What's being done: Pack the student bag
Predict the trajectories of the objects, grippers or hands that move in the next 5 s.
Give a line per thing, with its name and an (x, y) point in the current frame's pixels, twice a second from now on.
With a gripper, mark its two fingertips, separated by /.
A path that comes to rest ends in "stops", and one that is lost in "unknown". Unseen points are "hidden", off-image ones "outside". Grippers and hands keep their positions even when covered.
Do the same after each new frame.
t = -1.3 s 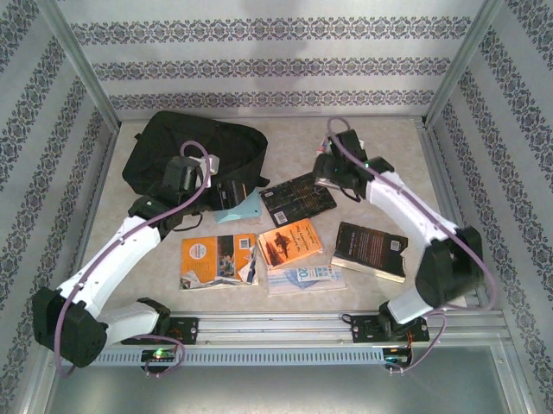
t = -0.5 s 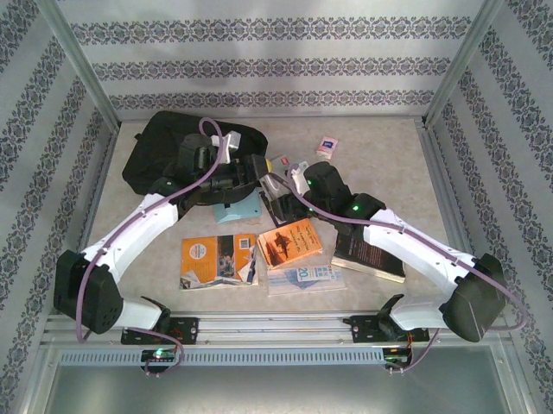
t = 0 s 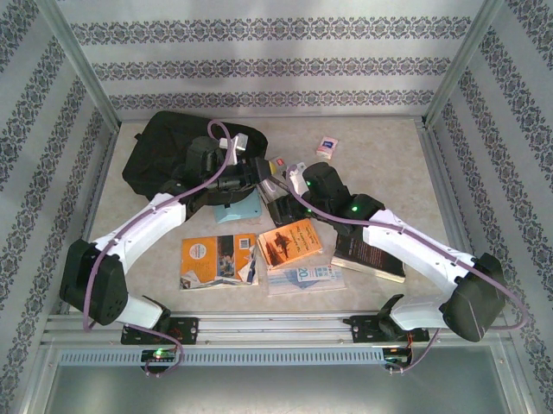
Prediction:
grey pen box: (277, 178) (272, 173) (267, 169) (266, 167) (281, 173) (297, 180) (309, 188) (312, 197) (312, 202) stops
robot's left gripper: (269, 174)/(276, 170) (259, 175)/(264, 169) (251, 161)/(252, 154) (248, 160)/(248, 152) (248, 160)/(247, 153) (245, 168)/(249, 154) (235, 141)/(256, 139) (237, 162)/(252, 164) (234, 160)/(251, 160) (234, 154)/(249, 152) (240, 159)/(246, 159)
robot's right gripper: (271, 204)/(292, 193) (275, 201)/(303, 191) (292, 178)/(305, 193) (274, 167)/(276, 181) (277, 165)/(278, 173) (302, 174)/(304, 180) (323, 185)/(327, 190) (326, 193)/(331, 198) (325, 198)/(330, 203) stops

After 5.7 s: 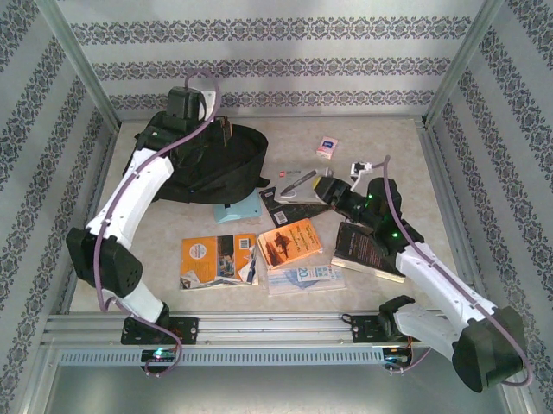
black backpack: (195, 158) (195, 158) (195, 158) (195, 158) (197, 159) (203, 165) (203, 180) (195, 192) (194, 194) (194, 194) (211, 191)
grey pen box: (302, 186) (301, 187) (301, 190) (301, 191) (300, 191) (293, 180) (271, 164) (243, 163) (232, 166) (229, 170) (247, 165)
robot's left gripper: (228, 129)/(229, 129) (236, 156)/(249, 156) (237, 156)/(251, 157) (234, 163)/(249, 164) (240, 165)/(240, 165) (224, 129)/(225, 129) (223, 157)/(224, 157) (210, 167)/(231, 167) (193, 149)/(225, 146) (170, 157)/(203, 149) (193, 159)/(202, 155)
robot's right gripper: (314, 182)/(319, 187) (311, 179)/(316, 183) (312, 185)/(318, 190) (311, 186)/(317, 190) (312, 187)/(317, 191) (305, 175)/(310, 179) (286, 156)/(292, 163) (253, 151)/(258, 159) (242, 155)/(247, 162) (237, 161)/(242, 167) (235, 163)/(240, 169)

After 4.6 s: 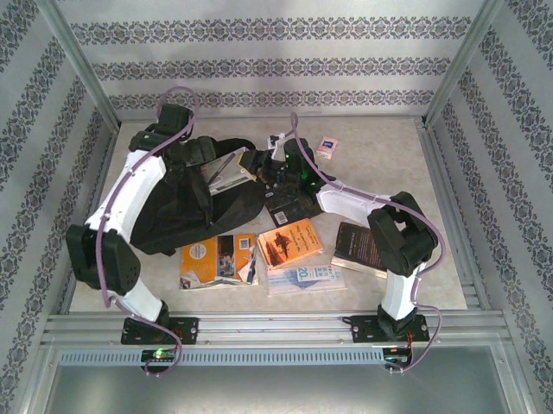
black backpack: (194, 194) (215, 190) (236, 187) (257, 183) (255, 181) (249, 177) (242, 172) (228, 168) (196, 166) (175, 159) (174, 158)
grey pen box: (228, 171) (251, 164) (274, 156) (297, 149) (294, 183) (273, 179) (248, 166) (243, 171) (205, 171) (184, 162) (185, 161)
robot's left gripper: (174, 162)/(206, 153) (199, 155)/(199, 155) (200, 102)/(201, 102) (248, 133)/(250, 133) (250, 143)/(251, 143) (259, 129)/(260, 129) (252, 126)/(253, 125) (226, 126)/(227, 125) (180, 117)/(181, 116) (164, 113)/(165, 113) (175, 139)/(189, 130)
robot's right gripper: (237, 161)/(242, 168) (235, 163)/(239, 169) (273, 127)/(279, 131) (311, 147)/(318, 150) (304, 181)/(311, 186) (302, 176)/(307, 183) (252, 150)/(263, 169) (258, 149)/(272, 158) (267, 163)/(285, 161) (247, 201)/(263, 198) (245, 215)/(263, 213)

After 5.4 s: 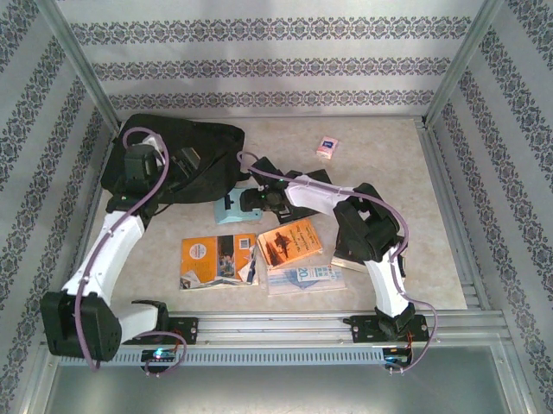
light blue calculator: (237, 205) (237, 205) (237, 205) (239, 204) (244, 206) (250, 210) (253, 212) (252, 207) (247, 204) (244, 204) (243, 203)
robot's left gripper: (179, 166)/(195, 156) (205, 225)/(219, 216) (210, 212)/(224, 203) (217, 208)/(230, 199) (226, 210)/(238, 201) (231, 215)/(242, 206) (230, 213)/(242, 204) (215, 165)/(235, 161) (209, 154)/(232, 154) (209, 188)/(231, 186) (224, 205)/(249, 224)
robot's right gripper: (248, 205)/(269, 205) (248, 196)/(268, 198) (243, 198)/(262, 201) (245, 193)/(261, 201) (249, 197)/(260, 209) (249, 197)/(259, 208) (256, 207)/(260, 211) (259, 198)/(262, 201) (256, 197)/(260, 202) stops

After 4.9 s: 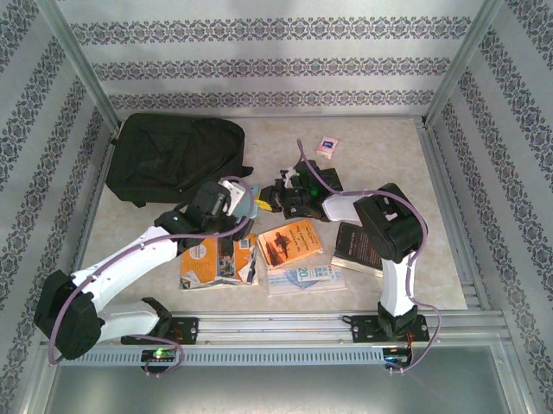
light blue calculator: (243, 204) (242, 202) (243, 201) (241, 197) (243, 189) (251, 175) (258, 164) (261, 167) (282, 177) (302, 186) (306, 188)
robot's left gripper: (221, 206)/(247, 220) (235, 209)/(251, 233) (244, 202)/(251, 213) (246, 194)/(249, 198) (244, 179)/(248, 182) (238, 159)/(242, 159) (242, 164)/(244, 162) (242, 164)/(245, 161) (229, 151)/(251, 148) (219, 143)/(243, 150) (214, 148)/(231, 152)
robot's right gripper: (256, 200)/(256, 201) (257, 197)/(257, 198) (257, 195)/(258, 196) (265, 182)/(269, 195) (288, 172)/(294, 184) (286, 181)/(291, 193) (275, 173)/(276, 179) (270, 174)/(270, 175) (295, 185)/(296, 186) (318, 196)/(319, 197) (320, 196)/(322, 198)

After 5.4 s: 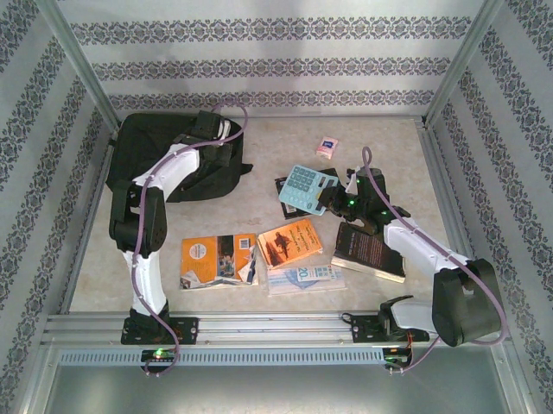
black backpack: (175, 159) (187, 167) (200, 176) (213, 184) (213, 184) (213, 184) (213, 184) (213, 184) (214, 181) (221, 178) (232, 178)
light blue calculator: (308, 190) (291, 182) (273, 174) (256, 166) (256, 170) (258, 178) (258, 176) (258, 174) (272, 161) (285, 153) (291, 152)
robot's left gripper: (220, 154)/(222, 155) (224, 148)/(224, 148) (230, 169)/(230, 169) (217, 157)/(238, 158) (218, 145)/(243, 148) (237, 151)/(238, 151) (229, 147)/(241, 147) (228, 143)/(244, 146) (242, 151)/(243, 152) (226, 110)/(227, 111) (226, 138)/(227, 138)
robot's right gripper: (319, 197)/(321, 198) (313, 192)/(315, 193) (298, 176)/(299, 177) (267, 171)/(269, 173) (267, 174)/(268, 175) (270, 184)/(271, 185) (271, 180)/(273, 181) (270, 177)/(271, 178) (273, 178)/(275, 179) (300, 155)/(302, 156) (301, 166)/(304, 167)

